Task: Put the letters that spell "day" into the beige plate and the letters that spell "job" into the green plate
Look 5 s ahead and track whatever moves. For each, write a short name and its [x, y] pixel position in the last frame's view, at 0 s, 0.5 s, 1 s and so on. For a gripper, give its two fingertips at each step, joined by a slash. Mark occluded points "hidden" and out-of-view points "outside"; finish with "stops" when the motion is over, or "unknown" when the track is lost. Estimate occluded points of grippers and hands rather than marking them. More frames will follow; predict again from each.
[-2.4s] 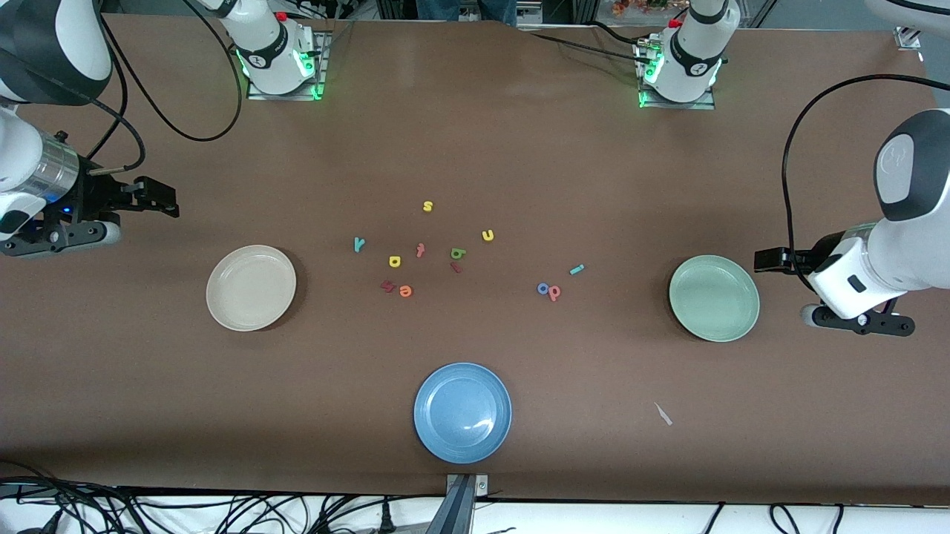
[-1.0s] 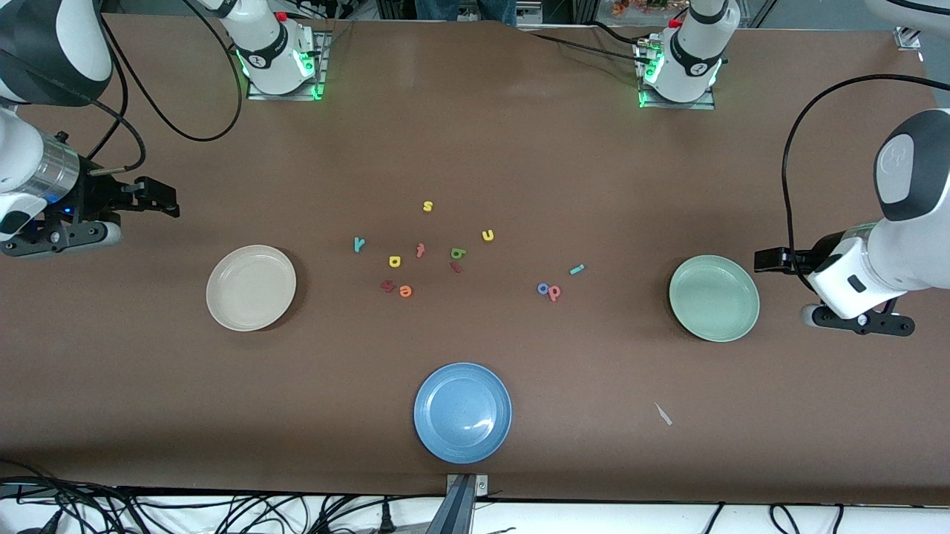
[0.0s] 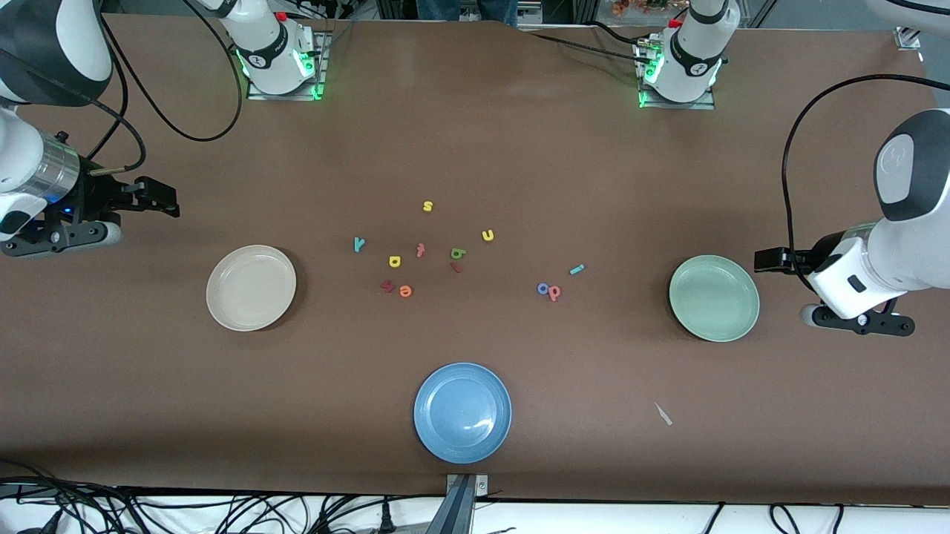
robot's left gripper: [758, 266]/[813, 272] [758, 266]/[813, 272] [758, 266]/[813, 272] [758, 266]/[813, 272] [758, 266]/[813, 272] [758, 266]/[813, 272] [757, 266]/[813, 272] [743, 262]/[797, 267] [664, 264]/[711, 263] [595, 268]/[634, 263] [565, 269]/[599, 265]
robot's right gripper: [123, 222]/[176, 213] [123, 222]/[176, 213] [123, 222]/[176, 213] [123, 222]/[176, 213] [126, 221]/[179, 211] [157, 223]/[207, 216] [219, 237]/[267, 234] [283, 238]/[327, 238] [324, 238]/[363, 240] [331, 242]/[369, 244] [342, 239]/[378, 240]

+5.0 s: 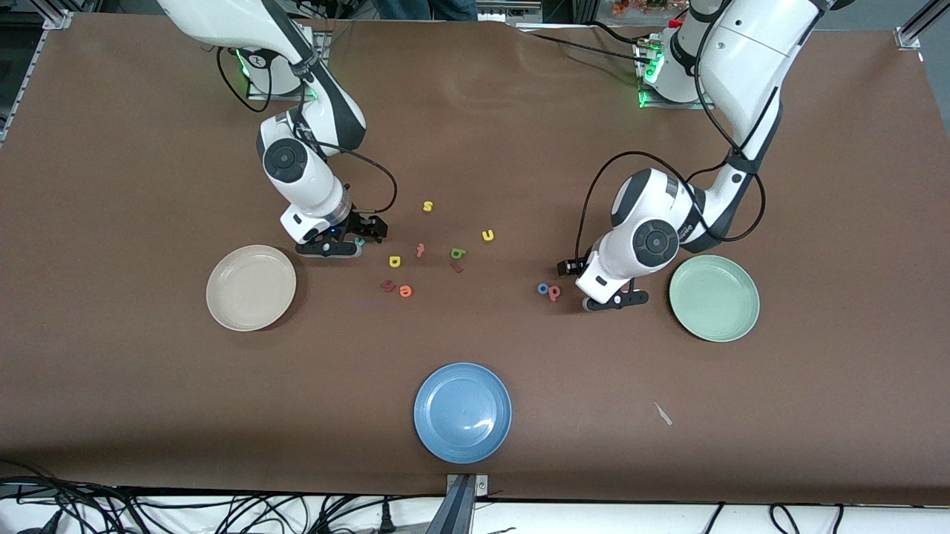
robot's left gripper: [565, 269]/[599, 265] [566, 268]/[594, 264] [564, 265]/[587, 262] [569, 265]/[581, 263] [571, 265]/[579, 264] [572, 273]/[580, 271] [574, 272]/[576, 272] [573, 272]/[577, 271] [574, 271]/[577, 271] [632, 266]/[634, 265] [724, 271]/[728, 271]
robot's right gripper: [342, 239]/[378, 240] [342, 239]/[378, 240] [342, 241]/[377, 242] [345, 242]/[377, 243] [351, 243]/[372, 244] [356, 244]/[368, 244] [357, 244]/[367, 244] [342, 247]/[352, 247] [285, 259]/[295, 257] [242, 263]/[253, 260] [239, 263]/[250, 260]

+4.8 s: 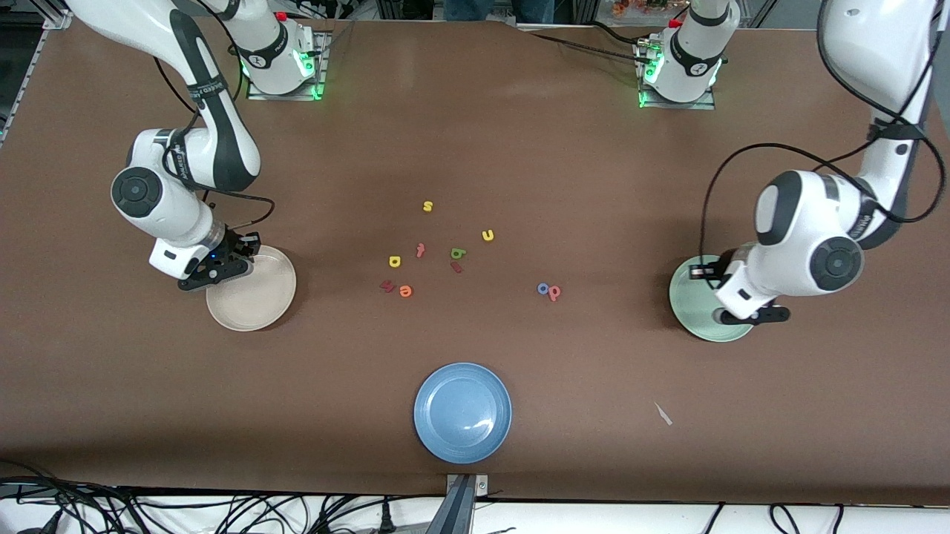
robot's left gripper: [700, 271]/[703, 271] [744, 274]/[747, 274] [731, 288]/[751, 289] [660, 282]/[701, 276] [583, 293]/[615, 273] [554, 301]/[581, 279] [547, 295]/[569, 277] [545, 297]/[564, 282] [544, 295]/[558, 283] [548, 294]/[555, 288] [579, 290]/[588, 284]
robot's right gripper: [239, 263]/[250, 260] [238, 263]/[251, 259] [236, 264]/[254, 258] [289, 258]/[307, 255] [342, 257]/[361, 255] [371, 262]/[392, 261] [382, 261]/[402, 260] [385, 262]/[406, 262] [387, 263]/[402, 262] [386, 264]/[397, 264] [344, 265]/[355, 263]

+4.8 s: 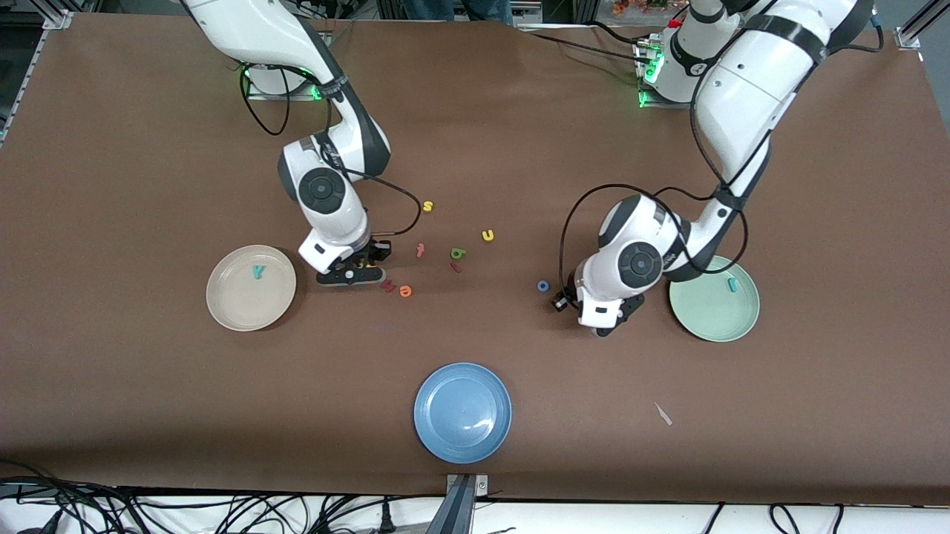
robot's left gripper: [560, 294]/[568, 288] [647, 275]/[658, 270] [721, 282]/[733, 279] [709, 293]/[734, 287] [652, 290]/[690, 276] [561, 287]/[591, 269] [538, 292]/[565, 274] [530, 289]/[552, 274] [533, 285]/[541, 279] [543, 292]/[550, 287] [617, 281]/[627, 277]
robot's right gripper: [359, 264]/[371, 263] [293, 273]/[305, 270] [251, 272]/[263, 268] [244, 273]/[274, 264] [290, 265]/[319, 258] [356, 247]/[385, 245] [391, 240]/[420, 242] [420, 240]/[448, 244] [438, 240]/[465, 246] [439, 246]/[466, 252] [444, 246]/[467, 251]

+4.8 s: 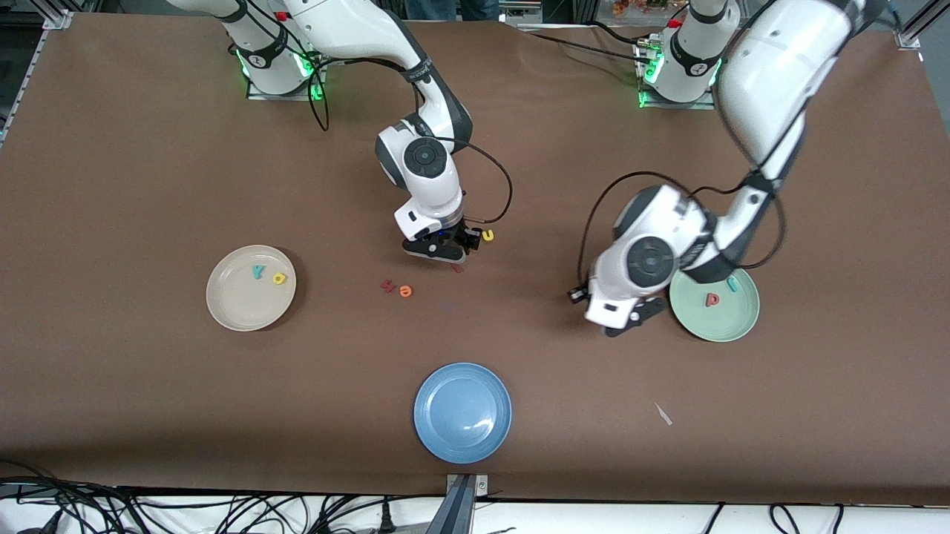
robot's left gripper: [584, 288]/[593, 283] [678, 276]/[688, 272] [688, 285]/[700, 282] [714, 304]/[755, 295] [774, 278]/[832, 272] [782, 272]/[841, 270] [782, 266]/[842, 266] [790, 266]/[850, 266] [787, 266]/[849, 265] [777, 265]/[836, 266] [778, 267]/[838, 271]
robot's right gripper: [442, 246]/[467, 251] [445, 247]/[467, 252] [446, 251]/[469, 256] [452, 254]/[466, 256] [452, 254]/[466, 256] [429, 253]/[444, 255] [375, 257]/[391, 258] [307, 266]/[324, 263] [230, 266]/[246, 260] [226, 268]/[243, 261] [217, 270]/[251, 257]

